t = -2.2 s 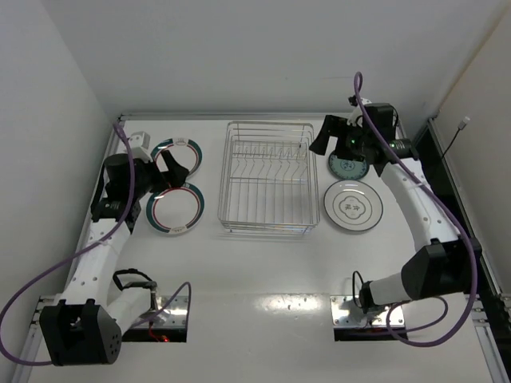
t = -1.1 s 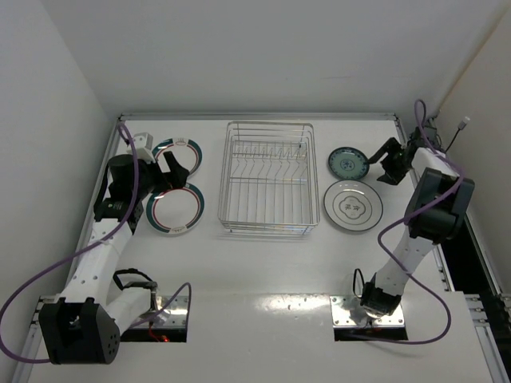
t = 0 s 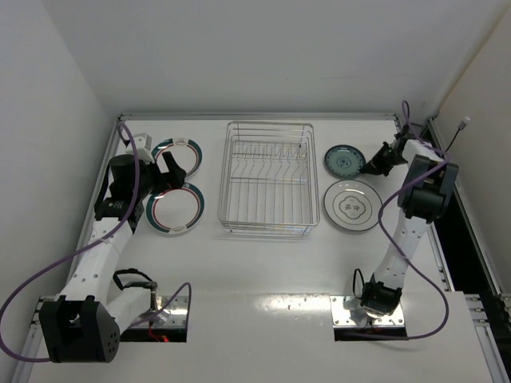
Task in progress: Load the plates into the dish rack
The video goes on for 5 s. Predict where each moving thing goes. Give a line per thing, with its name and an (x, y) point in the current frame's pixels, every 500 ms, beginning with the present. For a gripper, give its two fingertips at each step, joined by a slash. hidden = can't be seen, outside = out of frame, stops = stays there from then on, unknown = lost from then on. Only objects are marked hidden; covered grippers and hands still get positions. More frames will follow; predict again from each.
small teal patterned plate: (345, 161) (335, 135) (320, 123) (311, 140) (309, 148) (307, 150) (305, 149) (300, 155) stops
robot's right gripper: (363, 171)/(363, 171) (378, 127)/(378, 127) (337, 130)/(337, 130) (334, 138)/(334, 138) (321, 146)/(321, 146) (322, 147)/(322, 147) (317, 146)/(317, 146) (308, 155)/(308, 155) (305, 156)/(310, 156) (380, 180)/(382, 181) (370, 228)/(373, 234)

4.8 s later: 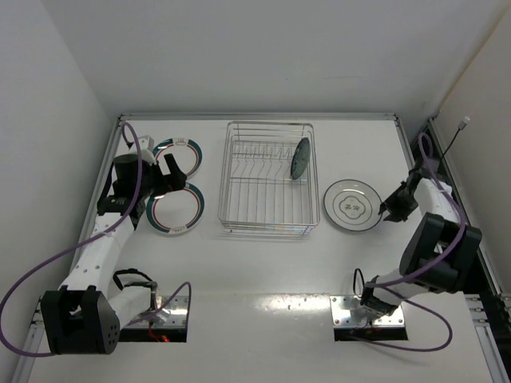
white plate with thin dark rim: (353, 206) (354, 204) (349, 185) (347, 122) (304, 128) (303, 134) (295, 148) (293, 152) stops
robot's left gripper: (161, 180)/(186, 176) (161, 179)/(186, 175) (161, 179)/(186, 175) (162, 180)/(187, 175) (163, 180)/(188, 176) (163, 180)/(188, 176) (163, 180)/(188, 176) (159, 182)/(184, 176) (133, 192)/(159, 179) (133, 232)/(151, 211) (157, 237)/(168, 218)
robot's right gripper: (381, 214)/(383, 217) (363, 222)/(366, 229) (362, 212)/(362, 213) (359, 127)/(359, 127) (318, 129)/(318, 129) (319, 131)/(319, 131) (306, 143)/(306, 143) (298, 149)/(299, 149) (302, 139)/(306, 138) (311, 147)/(315, 147) (310, 156)/(313, 156)

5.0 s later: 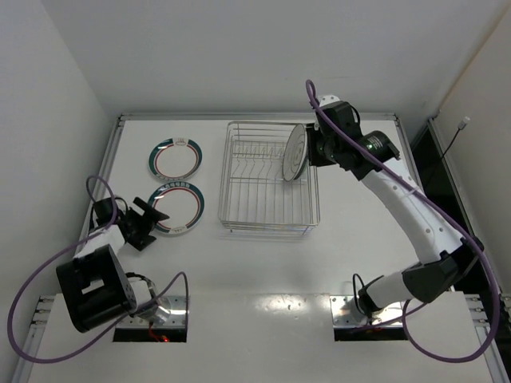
plate with green and red rim: (175, 207) (183, 207) (186, 189) (208, 154) (255, 160) (279, 136) (295, 146) (291, 150) (285, 152) stops
robot's left gripper: (157, 236)/(169, 217) (168, 226)/(168, 225) (148, 189)/(148, 188) (189, 168)/(189, 168) (229, 174)/(229, 174) (210, 175)/(226, 163) (170, 194)/(191, 182) (156, 203)/(177, 191) (153, 212)/(174, 201) (155, 212)/(175, 200) (161, 197)/(178, 183)
robot's right gripper: (311, 156)/(314, 155) (318, 152)/(322, 152) (302, 151)/(320, 151) (272, 158)/(277, 163) (270, 156)/(272, 159) (294, 133)/(295, 133) (307, 140)/(308, 140) (295, 141)/(296, 141) (291, 147)/(292, 147) (289, 146)/(296, 146) (301, 123)/(309, 124)

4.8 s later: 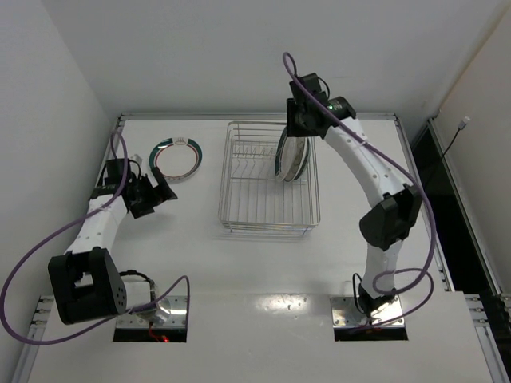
plate with green and red rim: (176, 159) (176, 159) (176, 158) (176, 145) (198, 137) (243, 159) (267, 155) (283, 136) (283, 143) (277, 148) (276, 152)
robot's left gripper: (157, 208)/(177, 196) (166, 199)/(178, 182) (163, 184)/(170, 170) (167, 167)/(167, 167) (168, 142)/(168, 142) (210, 171)/(210, 171) (212, 157)/(225, 150) (163, 182)/(188, 175) (147, 190)/(174, 183) stops
robot's right gripper: (294, 132)/(301, 132) (304, 141)/(312, 141) (312, 156)/(320, 156) (329, 150)/(339, 149) (286, 172)/(307, 168) (271, 165)/(279, 165) (285, 154)/(286, 154) (294, 125)/(295, 125) (290, 133)/(291, 133) (279, 146)/(280, 145) (270, 145)/(288, 143)

